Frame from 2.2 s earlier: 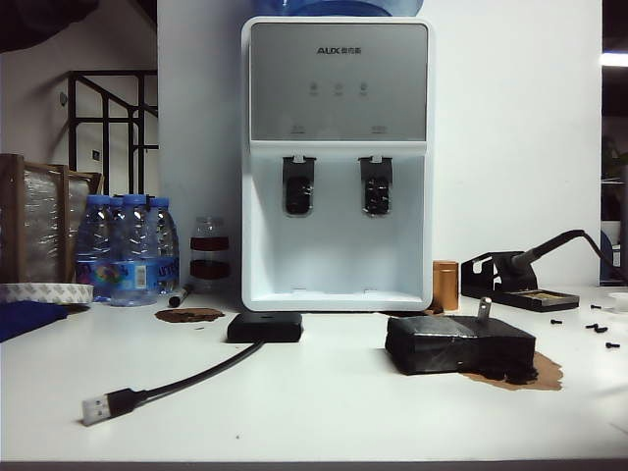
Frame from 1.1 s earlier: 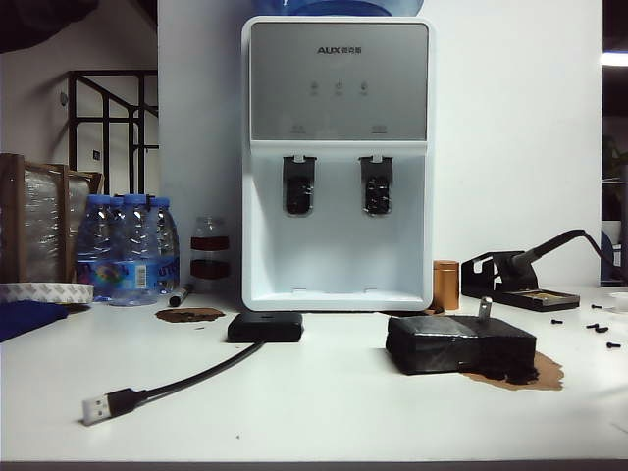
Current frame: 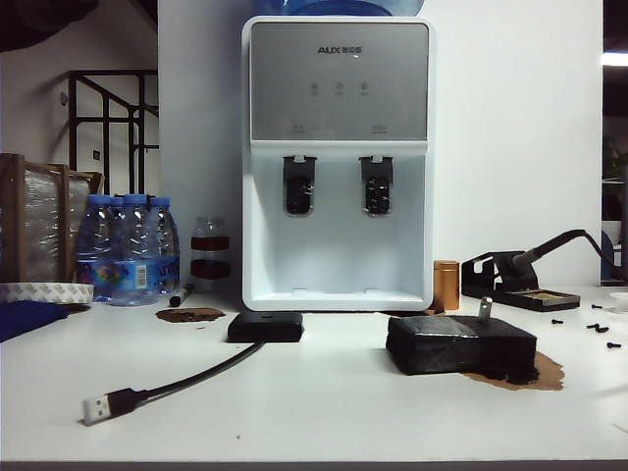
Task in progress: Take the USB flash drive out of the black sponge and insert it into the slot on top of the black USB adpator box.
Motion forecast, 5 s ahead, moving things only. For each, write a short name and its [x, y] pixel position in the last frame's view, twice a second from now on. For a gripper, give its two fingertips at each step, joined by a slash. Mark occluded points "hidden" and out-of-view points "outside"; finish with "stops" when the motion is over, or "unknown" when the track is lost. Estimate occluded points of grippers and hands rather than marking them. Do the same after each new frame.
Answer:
robot's left gripper: outside outside outside outside outside [273, 9]/[273, 9] [343, 192]/[343, 192] [404, 267]/[404, 267] [433, 253]/[433, 253] [447, 319]/[447, 319] [449, 320]/[449, 320]
robot's right gripper: outside outside outside [469, 55]/[496, 81] [446, 159]/[484, 172] [470, 257]/[516, 268] [463, 305]/[509, 311] [461, 314]/[506, 315] [463, 301]/[508, 298] [457, 313]/[500, 309] [469, 309]/[513, 299]

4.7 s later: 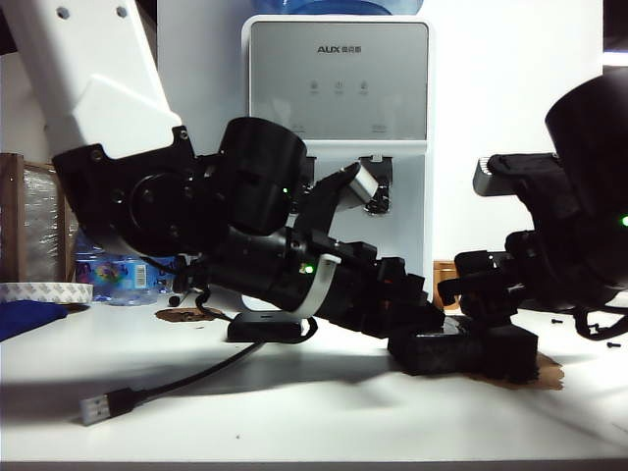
silver USB flash drive: hidden [487, 312] hidden hidden hidden [510, 171] [514, 105] [511, 21] hidden hidden [341, 46]
robot's left gripper: [448, 320]/[448, 320] [449, 319]/[449, 319] [449, 319]/[449, 319] [448, 319]/[448, 319] [448, 319]/[448, 319] [447, 320]/[447, 320] [436, 307]/[436, 307] [431, 142]/[431, 142] [316, 96]/[316, 96] [174, 76]/[174, 76] [62, 74]/[62, 74]
robot's right gripper: [460, 310]/[504, 304] [459, 291]/[515, 281] [464, 318]/[525, 314] [464, 319]/[488, 320] [468, 317]/[471, 317] [474, 207]/[476, 207] [535, 52]/[537, 53] [481, 14]/[483, 15] outside outside outside

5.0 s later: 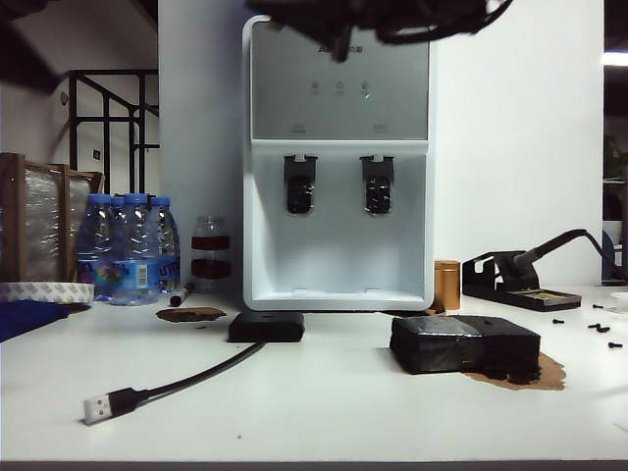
silver USB flash drive: [341, 46] [278, 159] [277, 218] [269, 251] [269, 279] [270, 296] [267, 301] [264, 304] [275, 302] [270, 304] [266, 306]
robot's left gripper: [53, 88]/[53, 88] [98, 129]/[98, 129] [98, 137]/[98, 137] [100, 155]/[100, 155] [98, 163]/[98, 163] [98, 162]/[98, 162] [99, 160]/[99, 160] [99, 160]/[99, 160] [100, 158]/[100, 158] stops
robot's right gripper: [246, 4]/[246, 6] [219, 166]/[220, 166] [243, 207]/[244, 208] [236, 247]/[236, 248] [236, 272]/[236, 273] [241, 296]/[242, 296] [234, 303]/[234, 302] [233, 303]/[233, 303] [247, 308]/[247, 307] [231, 303]/[231, 303] [233, 309]/[234, 309]

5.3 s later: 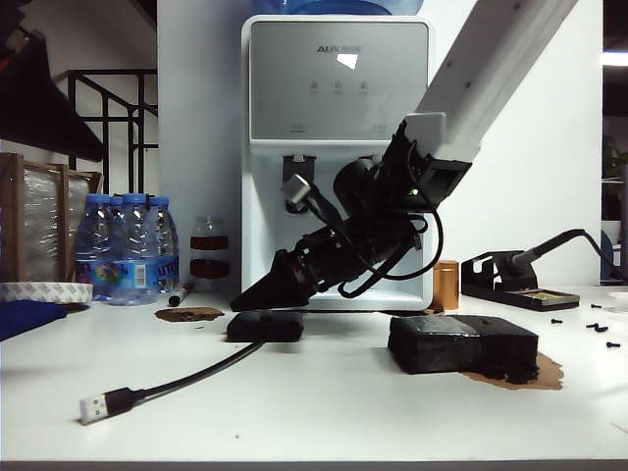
robot's left gripper: [102, 155]/[102, 155] [108, 153]/[108, 153] [99, 171]/[99, 171] [99, 172]/[99, 172] [100, 171]/[100, 171] [99, 175]/[99, 175] [118, 193]/[118, 193] [138, 191]/[138, 191] [138, 191]/[138, 191] [134, 248]/[134, 248] [131, 272]/[131, 272]
robot's right gripper: [233, 309]/[234, 309] [235, 309]/[235, 309] [235, 307]/[235, 307] [227, 270]/[228, 270] [234, 294]/[235, 294] [229, 299]/[229, 299] [232, 304]/[232, 304] [238, 306]/[238, 305] [236, 310]/[237, 309] [236, 310]/[237, 310] [239, 325]/[239, 324]

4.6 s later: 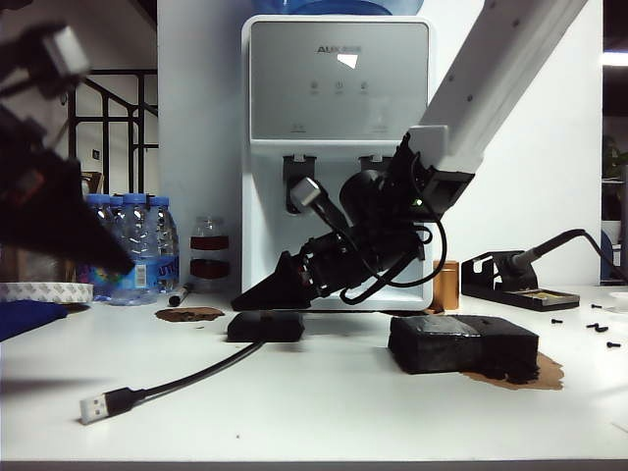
robot's left gripper: [132, 266]/[132, 266] [132, 276]/[132, 276] [134, 275]/[134, 275] [137, 269]/[137, 269] [109, 111]/[109, 111] outside outside outside outside outside outside
robot's right gripper: [237, 312]/[238, 312] [236, 325]/[236, 325] [223, 331]/[228, 322] [246, 240]/[255, 239] [271, 185]/[276, 194] [335, 78]/[340, 89] outside/[450, 12] outside outside outside outside

